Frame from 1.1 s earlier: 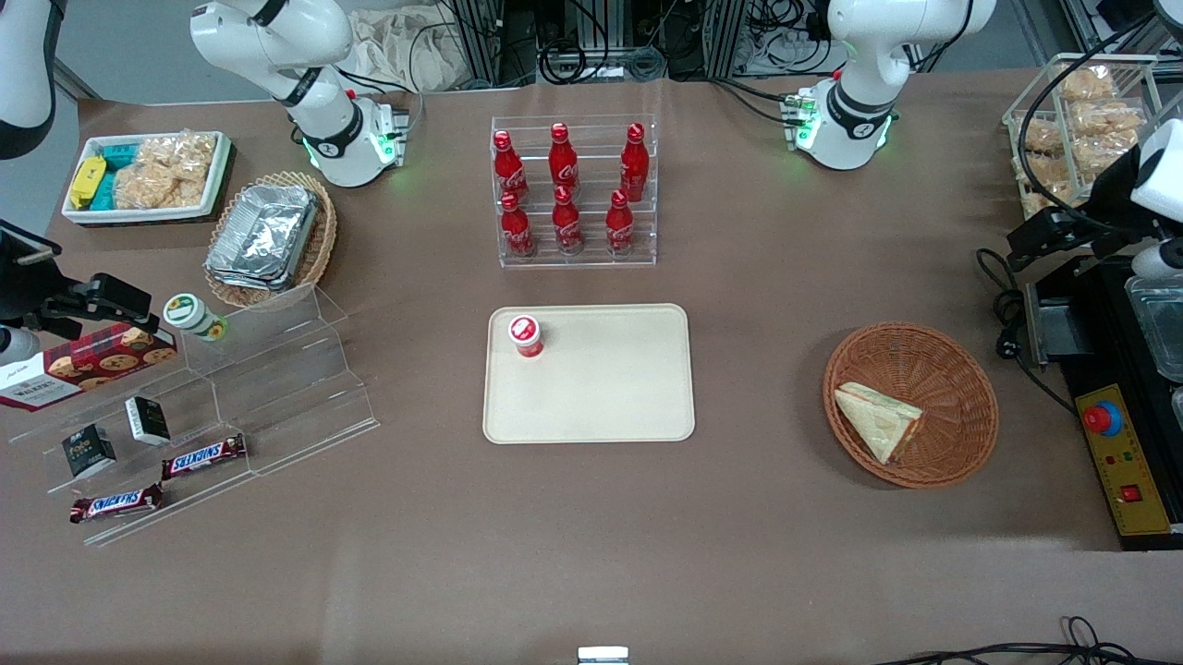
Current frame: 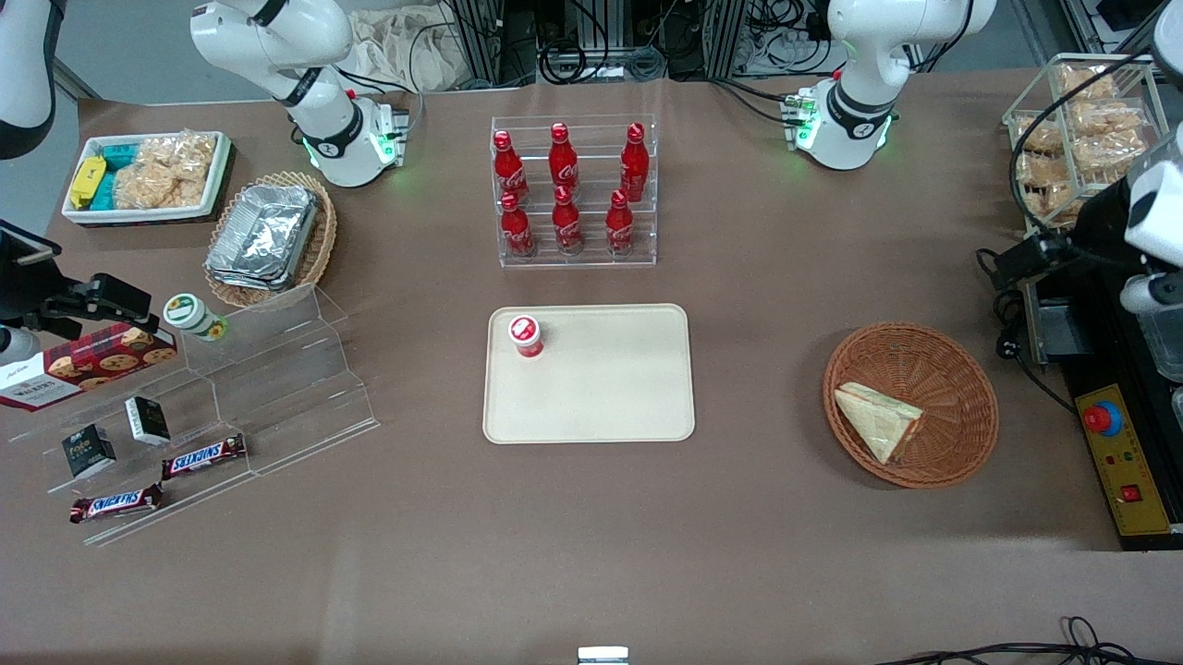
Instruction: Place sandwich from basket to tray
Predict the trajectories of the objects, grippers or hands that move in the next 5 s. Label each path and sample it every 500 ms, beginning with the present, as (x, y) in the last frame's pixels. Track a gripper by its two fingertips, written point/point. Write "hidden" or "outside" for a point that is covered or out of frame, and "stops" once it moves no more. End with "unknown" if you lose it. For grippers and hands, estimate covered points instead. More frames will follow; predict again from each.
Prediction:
triangular wrapped sandwich: (880, 419) (880, 419) (879, 419) (876, 419) (874, 421) (867, 400) (848, 312) (765, 242) hidden hidden hidden
gripper: (1001, 296)/(1067, 283) (966, 369)/(1018, 347) (919, 414)/(959, 389) (897, 439)/(932, 413) (894, 443)/(912, 426) (915, 435)/(921, 431) (948, 336)/(956, 333) (769, 254)/(779, 251) (648, 338)/(656, 335) (637, 387)/(644, 384) (631, 397)/(648, 390)

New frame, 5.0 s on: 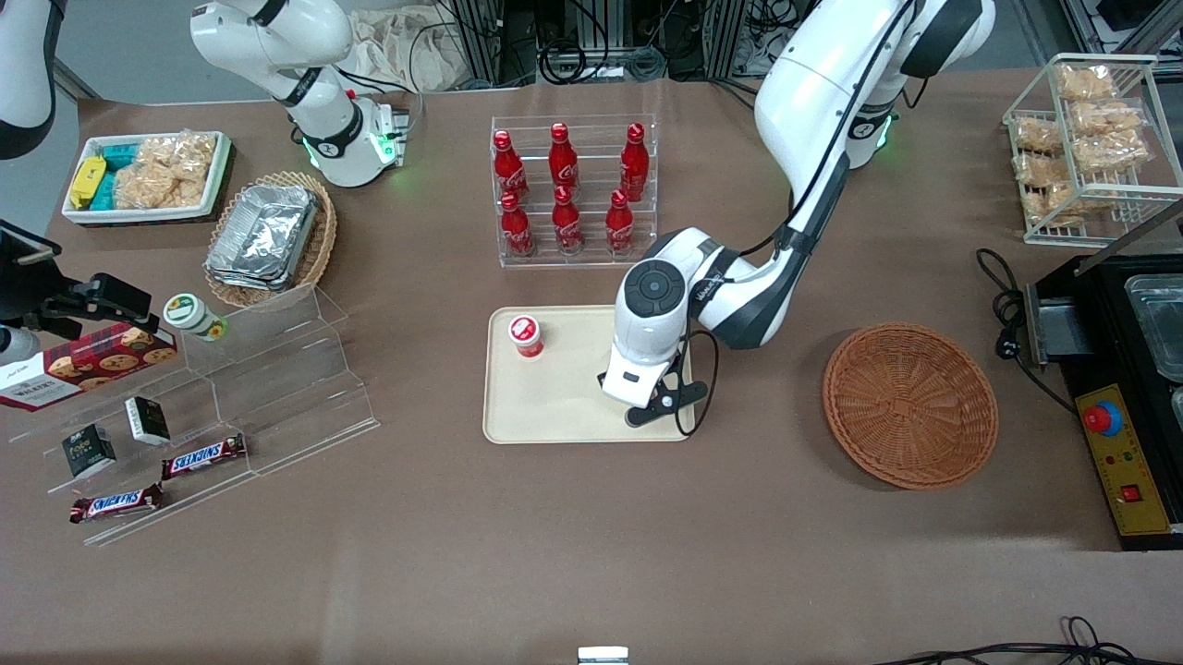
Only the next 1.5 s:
gripper: (631, 397)/(648, 390) (649, 410)/(696, 379) (767, 404)/(815, 364) (902, 397)/(958, 362)

